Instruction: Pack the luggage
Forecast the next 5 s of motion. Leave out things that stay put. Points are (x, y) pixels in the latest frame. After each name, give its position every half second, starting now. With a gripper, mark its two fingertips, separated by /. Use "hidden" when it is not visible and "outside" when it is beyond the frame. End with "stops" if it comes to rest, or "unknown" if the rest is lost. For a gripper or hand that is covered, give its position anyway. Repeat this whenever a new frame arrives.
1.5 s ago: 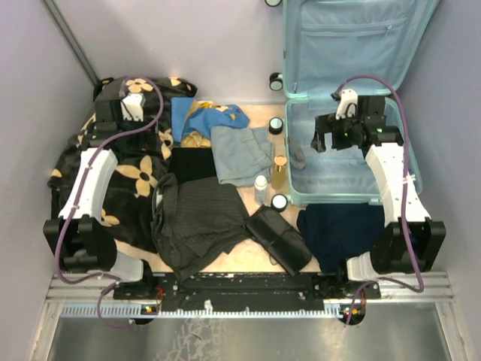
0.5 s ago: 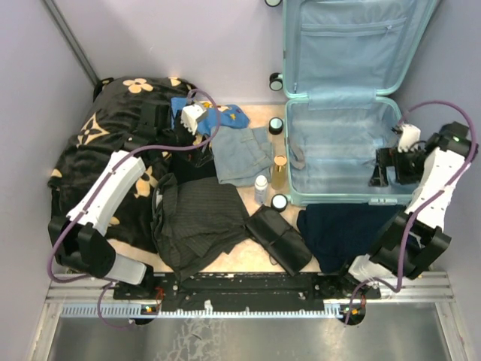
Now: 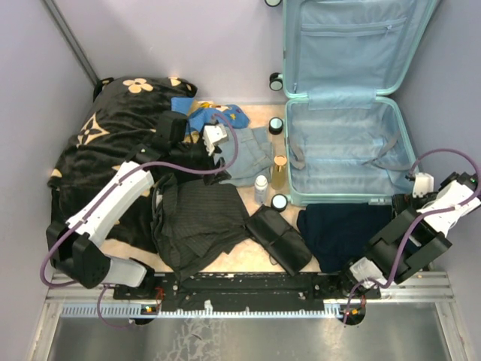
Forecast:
robot's left gripper: (222, 153)/(231, 176) (238, 174)/(241, 200) (238, 177)/(241, 202) (259, 201)/(255, 226) (301, 232)/(291, 251) (326, 238)/(313, 258) (331, 239)/(317, 263) (336, 245)/(320, 266) (324, 248)/(306, 268) (335, 248)/(321, 266) (335, 252)/(334, 254)
robot's right gripper: (392, 231)/(418, 229) (393, 237)/(417, 235) (385, 236)/(407, 235) (389, 237)/(392, 237) (390, 238)/(392, 237) (390, 237)/(392, 237) (391, 238)/(392, 237) (391, 238)/(392, 238) (390, 238)/(392, 238) (390, 238)/(392, 238) (397, 231)/(399, 231)

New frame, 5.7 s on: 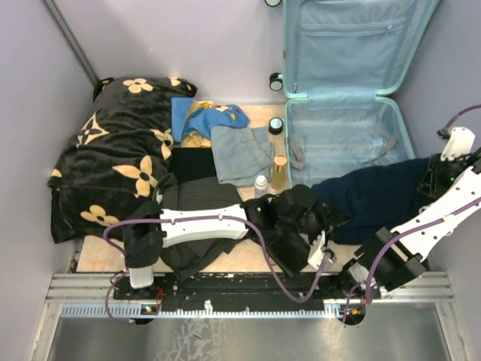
navy blue garment: (374, 202) (357, 137) (342, 127) (338, 129) (337, 132) stops
robot's left gripper: (349, 218)/(345, 222) (331, 138)/(329, 142) (314, 129)/(312, 132) (307, 115)/(303, 127) (297, 94)/(292, 112) (267, 81)/(266, 102) (223, 81)/(231, 104) (186, 141)/(196, 158) (199, 192)/(202, 209) (228, 222)/(227, 248) (209, 228)/(208, 239)
robot's right gripper: (421, 188)/(424, 187) (390, 135)/(391, 135) (365, 124)/(366, 124) (362, 128)/(364, 128) (363, 127)/(364, 127) (354, 125)/(376, 125) (369, 110)/(394, 107) (338, 129)/(359, 123) (296, 165)/(314, 152) (273, 205)/(289, 191) (253, 211)/(271, 197)

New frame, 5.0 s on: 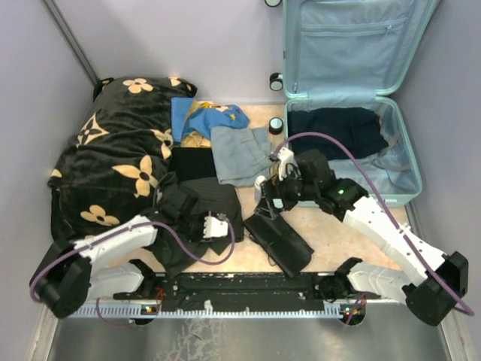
dark grey pinstriped shirt: (194, 221) (192, 222) (192, 222) (192, 222) (197, 221) (206, 223) (210, 224) (209, 221) (206, 214) (205, 194) (233, 156)
robot's left gripper: (211, 227)/(210, 238) (201, 210)/(206, 237) (172, 174)/(194, 191) (155, 169)/(179, 174) (150, 184)/(175, 188) (166, 193)/(178, 215) (184, 221)/(174, 247) (186, 229)/(174, 252) (188, 224)/(188, 224) (181, 203)/(181, 203) (194, 147)/(194, 147)
robot's right gripper: (256, 210)/(273, 196) (227, 211)/(249, 202) (221, 220)/(245, 214) (229, 221)/(230, 220) (232, 207)/(232, 207) (244, 205)/(244, 205) (243, 204)/(243, 204) (242, 205)/(242, 205) (231, 198)/(232, 198) (223, 175)/(223, 175) (248, 125)/(248, 125)

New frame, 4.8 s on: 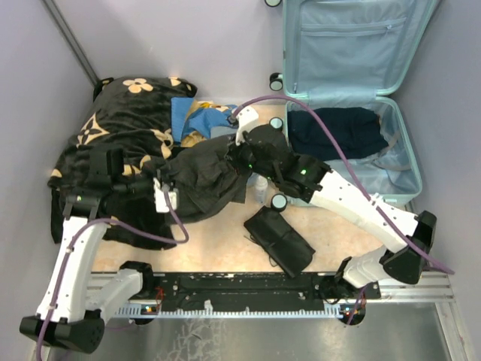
dark grey pinstriped shirt: (205, 178) (274, 124) (334, 135) (334, 144) (334, 152) (333, 159) (330, 159) (328, 158) (328, 161) (331, 169) (331, 167)
robot's left gripper: (180, 174)/(180, 174) (245, 124)/(245, 124) (307, 135)/(307, 135) (316, 150)/(316, 150) (317, 140)/(313, 157) (310, 115)/(308, 140) (267, 106)/(271, 132) (238, 122)/(245, 146) (221, 123)/(231, 144) (212, 130)/(222, 151) (201, 128)/(214, 146)
robot's right gripper: (228, 153)/(228, 153) (299, 96)/(299, 96) (367, 109)/(367, 109) (369, 141)/(369, 141) (365, 147)/(365, 147) (363, 160)/(363, 160) (354, 162)/(375, 154) (322, 119)/(340, 111) (296, 138)/(307, 133) (299, 168)/(313, 158) (293, 162)/(306, 156)

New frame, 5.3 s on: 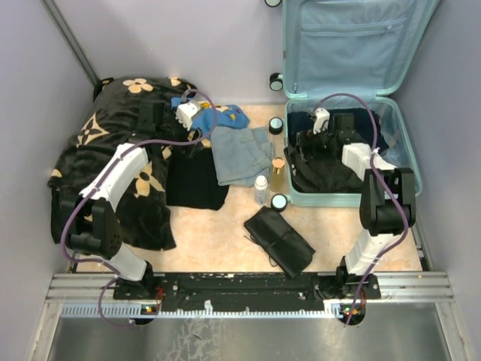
black folded garment: (197, 178) (197, 178) (198, 182) (198, 210) (198, 215) (198, 215) (198, 215) (198, 215) (197, 215) (199, 213) (211, 197)
robot's left gripper: (189, 132)/(204, 146) (189, 165)/(195, 181) (194, 196)/(194, 208) (196, 231)/(194, 242) (185, 191)/(191, 203) (171, 174)/(182, 181) (179, 188)/(185, 190) (187, 194)/(190, 195) (189, 200)/(191, 201) (172, 171)/(183, 174) (167, 163)/(179, 166)
robot's right gripper: (292, 155)/(310, 148) (315, 123)/(338, 116) (307, 125)/(328, 120) (277, 149)/(296, 141) (231, 198)/(251, 184) (209, 216)/(232, 206) (212, 222)/(235, 214) (206, 209)/(230, 204) (208, 205)/(209, 205) (204, 198)/(205, 197) (206, 182)/(208, 181)

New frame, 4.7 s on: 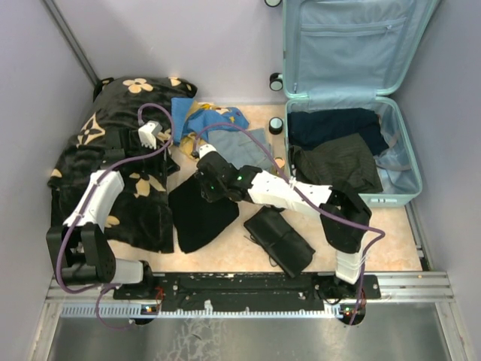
black folded garment: (201, 211) (217, 189) (260, 117) (312, 122) (326, 150) (332, 168) stops
robot's left gripper: (167, 164)/(179, 167) (167, 162)/(179, 165) (170, 155)/(181, 158) (170, 145)/(181, 148) (171, 142)/(182, 145) (171, 142)/(181, 146) (170, 136)/(181, 141) (183, 138)/(193, 148) (221, 157)/(226, 176) (242, 167)/(241, 188) (250, 169)/(250, 175)
robot's right gripper: (206, 192)/(207, 192) (208, 170)/(209, 169) (257, 94)/(259, 93) (314, 88)/(315, 88) (335, 147)/(336, 147) (346, 156)/(348, 155) (344, 152)/(368, 143) (314, 166)/(326, 154) (310, 181)/(323, 170) (317, 152)/(334, 144) (326, 135)/(346, 130)

